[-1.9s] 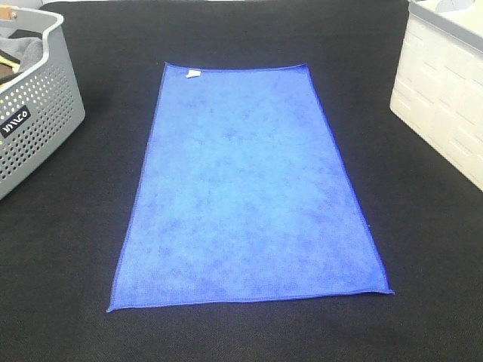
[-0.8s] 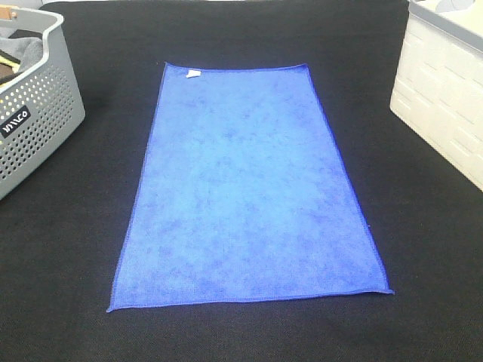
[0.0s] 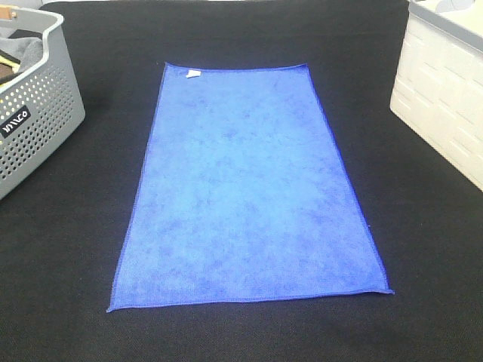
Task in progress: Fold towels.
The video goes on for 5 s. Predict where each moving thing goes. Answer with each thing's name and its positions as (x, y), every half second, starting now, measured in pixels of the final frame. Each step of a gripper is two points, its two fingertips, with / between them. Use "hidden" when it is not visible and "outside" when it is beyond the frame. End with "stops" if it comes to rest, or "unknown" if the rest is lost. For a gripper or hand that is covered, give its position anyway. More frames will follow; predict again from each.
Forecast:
left gripper: outside outside outside outside outside outside (66, 202)/(15, 230) (112, 253)/(69, 278) (143, 255)/(108, 274) (147, 246)/(133, 256) (138, 245)/(130, 255)
right gripper: outside outside outside outside outside outside (401, 247)/(457, 267) (368, 248)/(417, 271) (354, 247)/(391, 264) (336, 247)/(354, 256) (340, 236)/(352, 244)

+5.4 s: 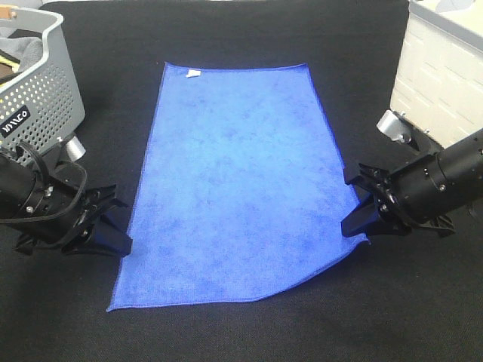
blue towel: (239, 189) (239, 189) (240, 188) (239, 195) (232, 217) (226, 238) (225, 200) (224, 169) (223, 151) (224, 142) (224, 142)
left gripper: (131, 245)/(127, 254) (138, 249)/(106, 263) (144, 252)/(122, 263) (137, 263)/(131, 269) (100, 289)/(95, 299) (64, 315)/(58, 328) (88, 228)/(85, 236) (120, 144)/(117, 150) (139, 94)/(136, 100) (146, 91)/(143, 96) (158, 105)/(143, 112)
right gripper: (343, 228)/(349, 235) (344, 227)/(350, 234) (345, 227)/(350, 234) (351, 239)/(357, 248) (371, 276)/(376, 287) (390, 313)/(395, 326) (366, 208)/(371, 217) (337, 120)/(343, 125) (314, 91)/(320, 95) (308, 91)/(313, 96) (304, 99)/(320, 109)

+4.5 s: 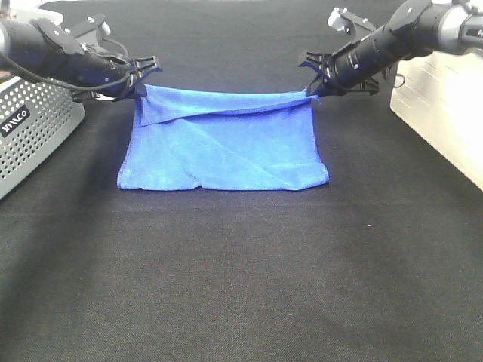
blue towel: (224, 141) (224, 142) (225, 144) (225, 145) (225, 145) (225, 145) (224, 154) (223, 177) (222, 200) (221, 213) (223, 189)
left gripper: (146, 90)/(143, 96) (158, 106)/(143, 113) (171, 122)/(143, 130) (181, 138)/(143, 146) (173, 148)/(133, 159) (166, 159)/(124, 171) (152, 175)/(115, 187) (129, 201)/(106, 209) (107, 226)/(97, 231) (96, 240)/(91, 245) (110, 191)/(105, 195)
right gripper: (307, 91)/(312, 96) (304, 100)/(320, 110) (300, 108)/(328, 124) (298, 117)/(335, 138) (300, 130)/(336, 149) (303, 144)/(336, 161) (311, 164)/(339, 178) (325, 195)/(344, 205) (339, 227)/(349, 232) (346, 240)/(352, 244) (337, 185)/(343, 188)

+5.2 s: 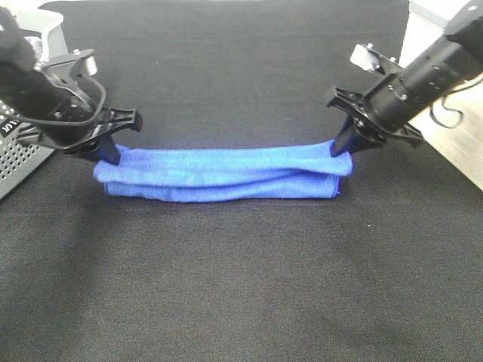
blue towel: (223, 173) (224, 172) (224, 175) (225, 176) (226, 176) (196, 169) (180, 155) (221, 165) (225, 170) stops
left gripper: (119, 159)/(115, 163) (137, 151)/(114, 156) (153, 158)/(104, 165) (151, 174)/(102, 183) (142, 178)/(117, 181) (107, 150)/(99, 152) (113, 84)/(106, 89) (244, 120)/(234, 124) (309, 113)/(264, 122) (254, 14)/(204, 15) outside
right gripper: (331, 152)/(337, 155) (318, 155)/(340, 164) (311, 156)/(352, 172) (316, 149)/(359, 164) (318, 148)/(361, 161) (318, 148)/(361, 161) (318, 148)/(361, 161) (318, 147)/(362, 162) (318, 140)/(363, 157) (254, 94)/(287, 128) (203, 123)/(233, 159)

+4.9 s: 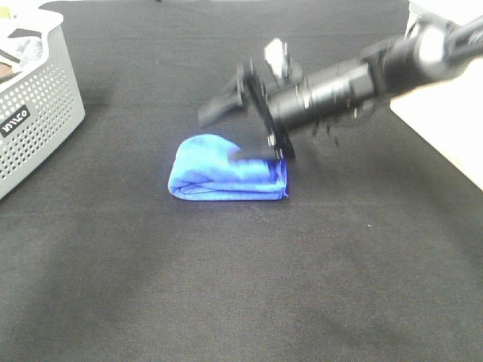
right gripper: (200, 120)/(230, 157) (220, 145)/(253, 176) (274, 120)/(319, 137) (339, 84)/(395, 92) (400, 68)/(459, 81) outside outside outside outside outside outside

